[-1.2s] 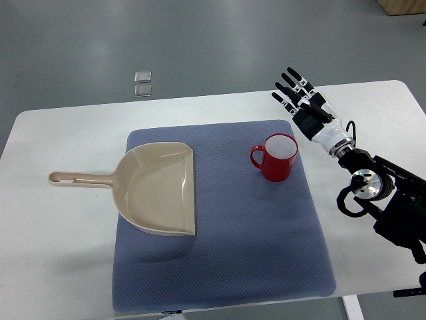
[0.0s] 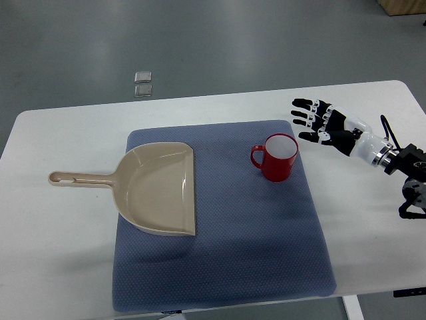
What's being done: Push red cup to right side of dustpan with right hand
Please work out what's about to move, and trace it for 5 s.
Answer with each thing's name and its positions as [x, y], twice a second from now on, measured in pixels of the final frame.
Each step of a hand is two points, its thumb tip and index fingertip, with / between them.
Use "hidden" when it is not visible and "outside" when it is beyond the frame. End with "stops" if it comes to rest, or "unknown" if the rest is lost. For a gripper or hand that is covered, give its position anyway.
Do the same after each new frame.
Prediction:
red cup: [277, 157] [277, 157] [277, 157] [274, 159] [262, 161] [250, 162] [241, 165] [231, 168] [224, 171] [221, 172] [219, 172]
right robot hand: [299, 135]/[292, 103] [291, 150]/[285, 118] [281, 161]/[277, 129] [273, 168]/[272, 134] [257, 171]/[258, 137] [243, 170]/[243, 137] [233, 173]/[232, 139] [222, 176]/[221, 141] [214, 178]/[212, 142] [210, 179]/[209, 143] [209, 178]/[207, 143]

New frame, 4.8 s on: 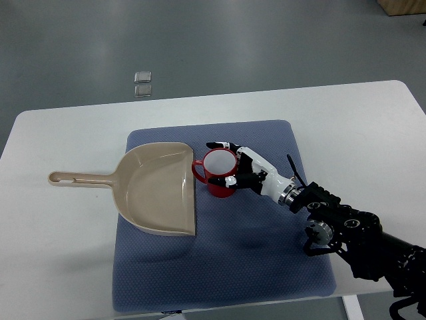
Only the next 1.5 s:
right robot hand: [208, 181]/[206, 145] [210, 173]/[208, 137] [229, 149]/[226, 115] [290, 109]/[282, 78]

